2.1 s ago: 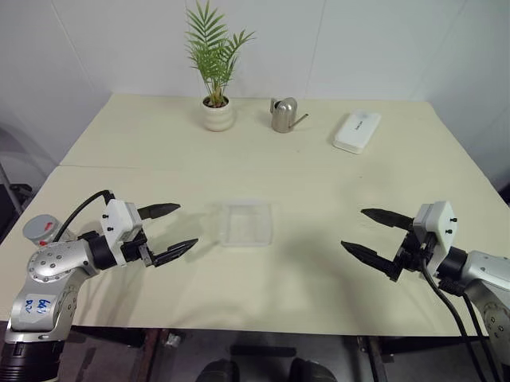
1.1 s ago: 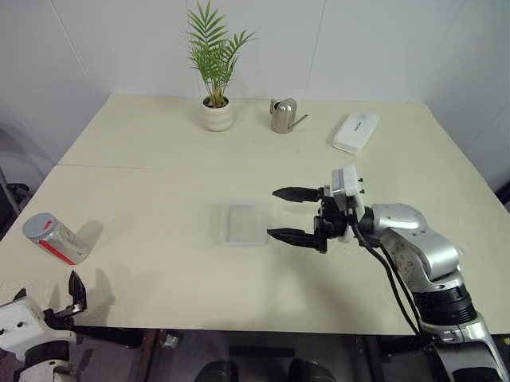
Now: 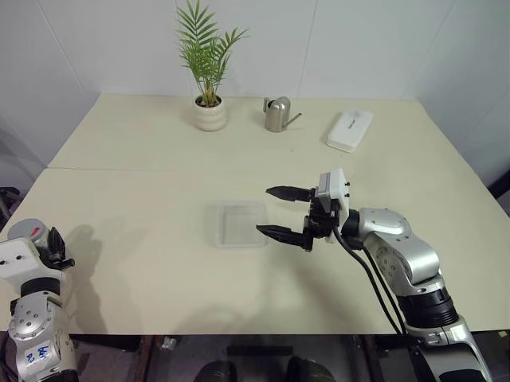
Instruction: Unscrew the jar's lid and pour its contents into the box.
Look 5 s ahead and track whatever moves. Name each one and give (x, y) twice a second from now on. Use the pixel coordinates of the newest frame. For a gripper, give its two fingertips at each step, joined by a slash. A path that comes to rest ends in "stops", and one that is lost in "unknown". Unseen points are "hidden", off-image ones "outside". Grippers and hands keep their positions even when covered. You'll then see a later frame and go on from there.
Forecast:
silver jar with red stripe: (42, 247) (140, 195) (235, 206) (246, 209) (243, 208) (245, 208) (242, 207) (238, 205) (236, 202) (234, 201) (234, 205)
gray lid with red mark: (26, 232) (135, 176) (234, 186) (245, 189) (242, 188) (245, 187) (241, 184) (238, 182) (234, 179) (232, 177) (231, 182)
left gripper: (53, 227)/(16, 236) (164, 183)/(131, 179) (257, 205)/(242, 187) (263, 213)/(252, 192) (262, 212)/(250, 192) (269, 215)/(259, 193) (265, 212)/(256, 191) (262, 209)/(252, 188) (258, 206)/(249, 185) (257, 202)/(247, 183) (256, 207)/(251, 187)
right gripper: (256, 227)/(265, 191) (266, 215)/(280, 180) (256, 201)/(274, 169) (234, 201)/(251, 172) (230, 201)/(244, 177) (237, 205)/(242, 173) (229, 201)/(235, 167) (220, 197)/(229, 162) (216, 193)/(225, 157) (235, 186)/(242, 151) (262, 178)/(270, 146)

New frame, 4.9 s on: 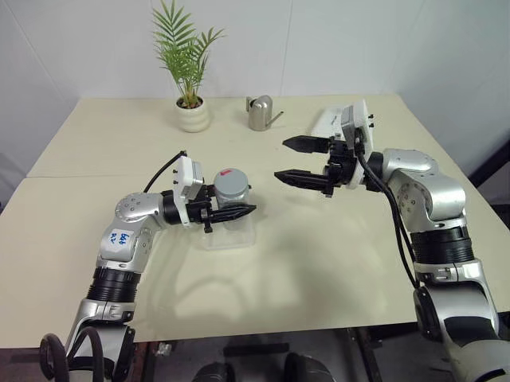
silver jar with red stripe: (234, 205) (234, 205) (235, 205) (236, 205) (235, 207) (232, 209) (230, 211) (219, 202) (204, 191) (189, 179) (193, 175)
gray lid with red mark: (231, 182) (232, 182) (233, 183) (233, 183) (246, 180) (265, 174) (285, 168) (313, 191) (325, 209) (336, 226) (336, 229)
left gripper: (257, 207)/(251, 187) (256, 208)/(252, 187) (257, 208)/(251, 188) (258, 208)/(251, 188) (257, 210)/(251, 190) (255, 212)/(249, 192) (253, 214)/(247, 195) (243, 206)/(235, 187) (227, 194)/(216, 176) (212, 182)/(198, 165) (214, 174)/(198, 168)
right gripper: (274, 174)/(282, 142) (215, 197)/(222, 161) (220, 197)/(227, 162) (225, 197)/(231, 163) (237, 193)/(243, 162) (255, 184)/(262, 160) (272, 175)/(281, 157) (292, 192)/(303, 174) (293, 204)/(304, 178) (295, 216)/(305, 182) (294, 224)/(304, 190)

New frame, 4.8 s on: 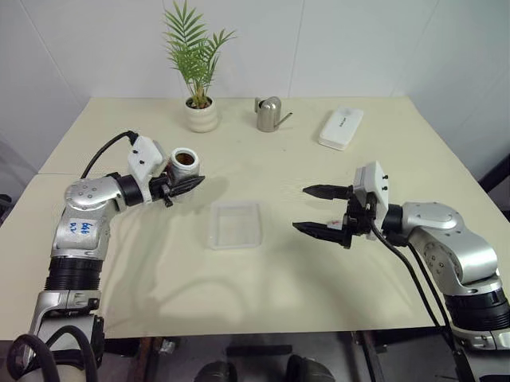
silver jar with red stripe: (185, 175) (206, 176) (219, 182) (208, 172) (190, 177) (189, 177) (204, 168) (201, 161) (156, 170) (129, 197) (123, 212)
left gripper: (205, 177)/(187, 161) (227, 171)/(215, 178) (243, 180)/(233, 189) (227, 160)/(219, 175) (210, 169)/(193, 169) (210, 171)/(191, 167) (228, 164)/(215, 170) (224, 153)/(216, 167) (175, 160)/(154, 165) (147, 187)/(115, 185) (137, 212)/(103, 206)
right gripper: (292, 224)/(303, 189) (295, 223)/(307, 191) (291, 220)/(304, 190) (289, 221)/(302, 190) (288, 223)/(301, 192) (286, 224)/(298, 194) (284, 222)/(297, 193) (284, 222)/(297, 193) (299, 233)/(312, 202) (303, 240)/(316, 206) (298, 240)/(311, 206)

